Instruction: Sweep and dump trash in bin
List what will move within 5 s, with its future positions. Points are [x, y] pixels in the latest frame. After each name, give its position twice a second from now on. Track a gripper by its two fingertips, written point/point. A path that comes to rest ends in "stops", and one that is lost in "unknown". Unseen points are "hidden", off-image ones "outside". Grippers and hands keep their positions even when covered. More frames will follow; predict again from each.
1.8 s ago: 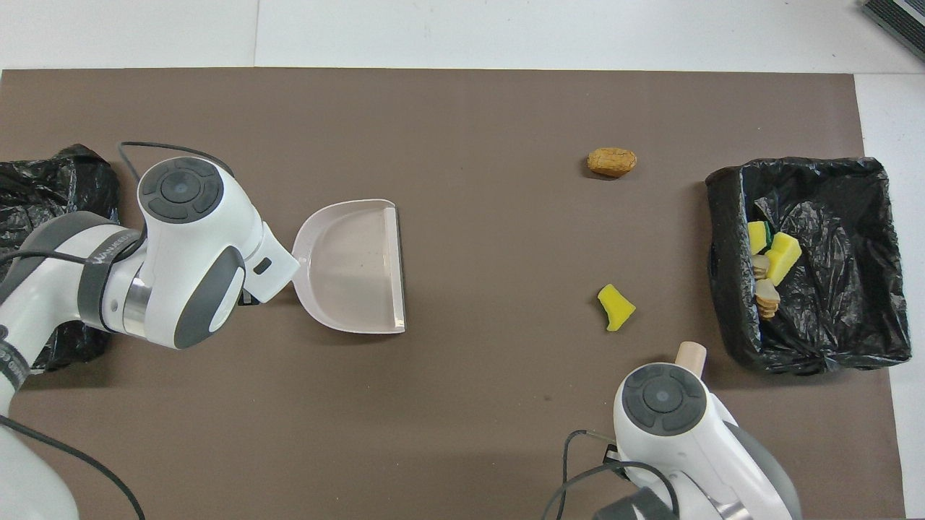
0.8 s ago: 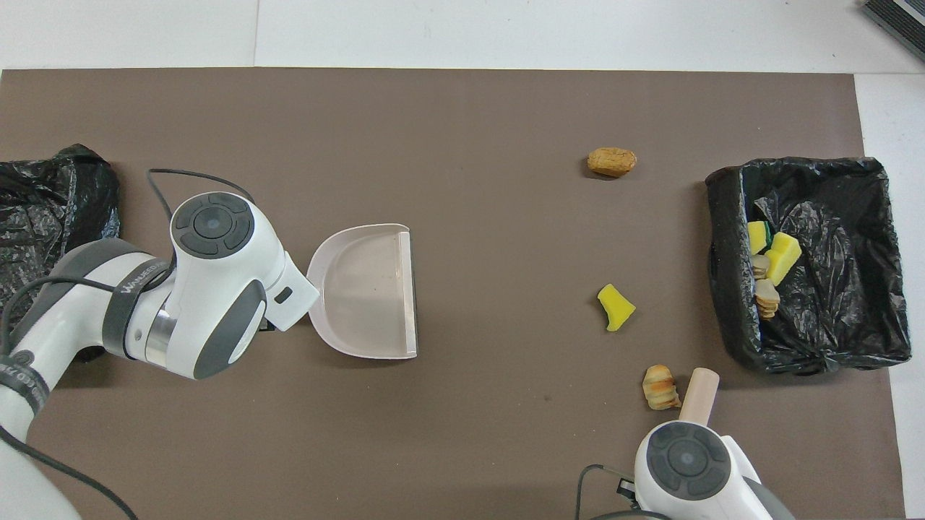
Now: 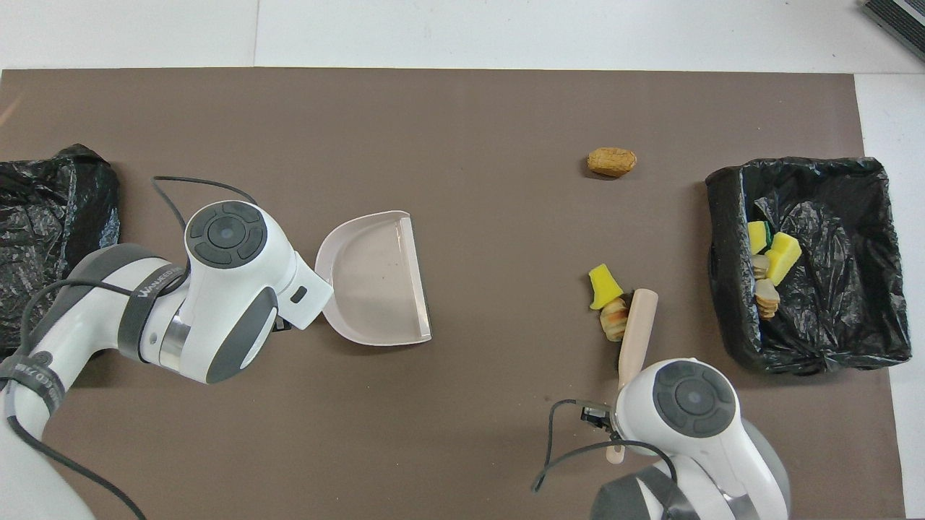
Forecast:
beige dustpan: [358, 282] [371, 276] [376, 277] [399, 300] [403, 308] [399, 312] stops
beige hand brush: [630, 373] [588, 351] [557, 365] [584, 326] [604, 301] [584, 331] [558, 350] [532, 358] [537, 359] [530, 366] [476, 371]
yellow sponge piece: [604, 286] [569, 253] [556, 260] [555, 259] [567, 262] [547, 285] [523, 301] [501, 308] [505, 308] [497, 306] [438, 297]
striped croissant piece: [614, 319] [571, 296] [524, 315] [515, 321] [515, 321] [515, 321] [505, 328] [490, 341] [490, 341] [489, 340] [434, 336]
robot's left gripper: [298, 302]/[295, 284] [303, 299]/[299, 281] [314, 305]/[310, 287] [335, 326]/[333, 307] [327, 333]/[324, 315] [325, 337]/[321, 319] stops
robot's right gripper: [601, 403]/[586, 400] [569, 422]/[553, 422] [564, 429]/[548, 429] [608, 362]/[592, 362] [633, 339]/[618, 342] [609, 386]/[594, 391] [565, 415]/[550, 418] [542, 414]/[526, 413] [557, 434]/[540, 432] [548, 440]/[532, 440] [484, 427]/[469, 428]

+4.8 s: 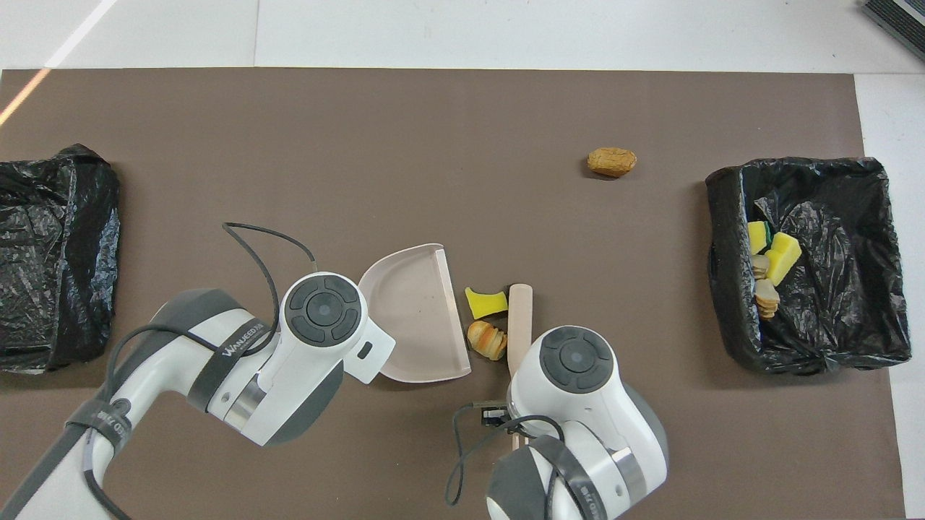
beige dustpan: [397, 318] [397, 315] [393, 305] [389, 282] [388, 261] [388, 257] [395, 271] [400, 282] [399, 275] [387, 269] [367, 259]
beige hand brush: [519, 371] [465, 365] [492, 345] [559, 288] [638, 199] [631, 185] [569, 238] [508, 287] [447, 299] [495, 310] [586, 323]
yellow sponge piece: [486, 302] [411, 292] [397, 282] [390, 261] [387, 241] [385, 236] [392, 251] [397, 263] [393, 258] [380, 249] [361, 237]
striped croissant piece: [487, 339] [407, 332] [401, 321] [396, 299] [396, 279] [396, 275] [403, 289] [409, 300] [406, 294] [393, 287] [376, 276]
brown bread roll: [611, 162] [611, 162] [611, 162] [611, 162] [611, 162] [582, 174] [528, 216] [473, 252] hidden [418, 253] [401, 242]
robot's left gripper: [326, 341]/[323, 323] [327, 341]/[324, 322] [324, 329]/[320, 311] [315, 294]/[310, 276] [317, 284]/[311, 267] [316, 288]/[311, 271] [317, 303]/[311, 286] [331, 316]/[326, 299] [335, 307]/[331, 290] [319, 290]/[317, 272] [296, 281]/[294, 263]
robot's right gripper: [521, 425]/[506, 426] [452, 429]/[436, 432] [511, 398]/[495, 399] [606, 308]/[591, 311] [699, 204]/[685, 211] [665, 217]/[653, 227] [601, 290]/[587, 297] [524, 334]/[509, 336] [467, 386]/[451, 387] [514, 374]/[497, 375] [602, 368]/[587, 369]

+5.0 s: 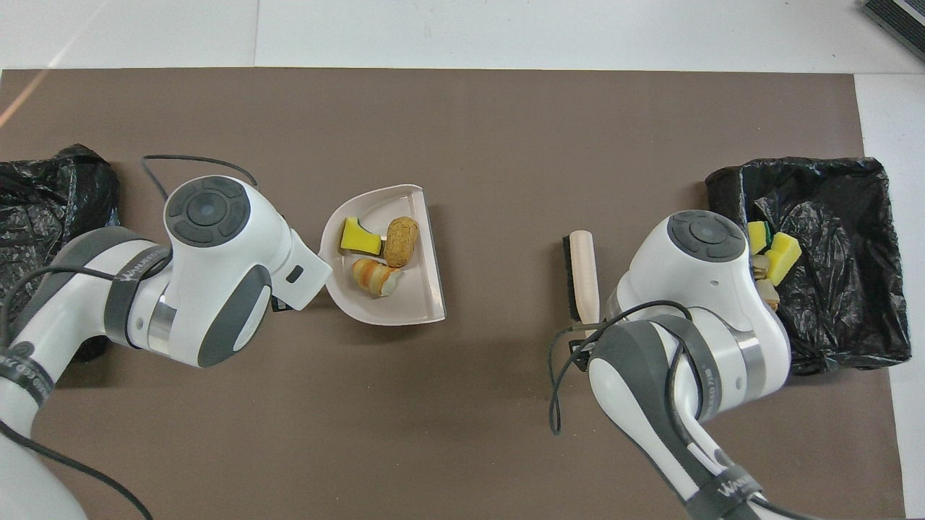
beige dustpan: [366, 259] [295, 229] [163, 234] [32, 263] [5, 251] hidden hidden hidden hidden [3, 267] [36, 249]
beige hand brush: [590, 324] [633, 348] [678, 370] [668, 377] [622, 376] [504, 401] [444, 417] stops
yellow sponge piece: [360, 237] [289, 207] [165, 208] [25, 231] hidden hidden hidden [10, 264] hidden hidden hidden
striped croissant piece: [376, 276] [307, 250] [181, 256] [39, 285] [5, 278] [2, 274] [6, 265] [9, 259] [9, 259] hidden hidden
brown bread roll: [400, 241] [332, 210] [206, 216] [62, 244] [13, 233] [19, 231] [28, 228] [32, 225] [32, 225] [32, 225] hidden
robot's left gripper: [295, 280]/[293, 262] [214, 254]/[211, 234] [76, 250]/[77, 229] outside outside outside outside outside outside outside outside
robot's right gripper: [605, 369]/[589, 370] [647, 395]/[631, 394] [698, 419]/[681, 418] [689, 429]/[673, 431] [549, 447]/[533, 449] [472, 452]/[456, 453] [452, 483]/[435, 484] [456, 483]/[440, 484] [460, 475]/[424, 476] [527, 404]/[464, 399] [700, 332]/[624, 323]

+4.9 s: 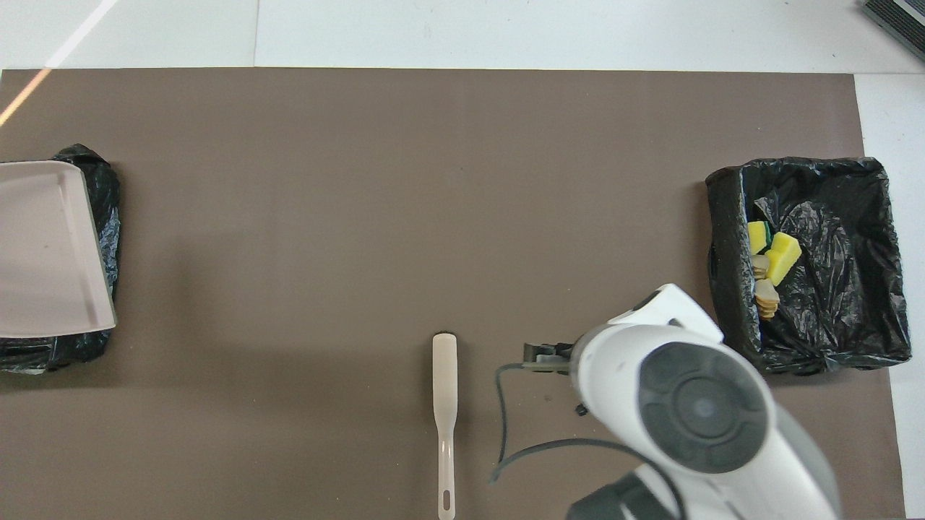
beige dustpan: [23, 253] [72, 239] [217, 224] [329, 214] [409, 209] [454, 207] stops
robot's left gripper: outside [37, 305]/[17, 286] [185, 307]/[163, 293] [316, 297]/[294, 289] [419, 275]/[401, 270] [449, 265]/[428, 261] [426, 238]/[368, 236] [335, 195]/[272, 195] [208, 181]/[139, 176] [152, 198]/[77, 191] [148, 205]/[71, 196]
robot's right gripper: [641, 350]/[569, 344] [807, 279]/[726, 264] [888, 219]/[802, 210] [908, 221]/[820, 211] [885, 234]/[800, 227] [886, 234]/[802, 227] [880, 244]/[797, 238] [878, 252]/[795, 246] stops

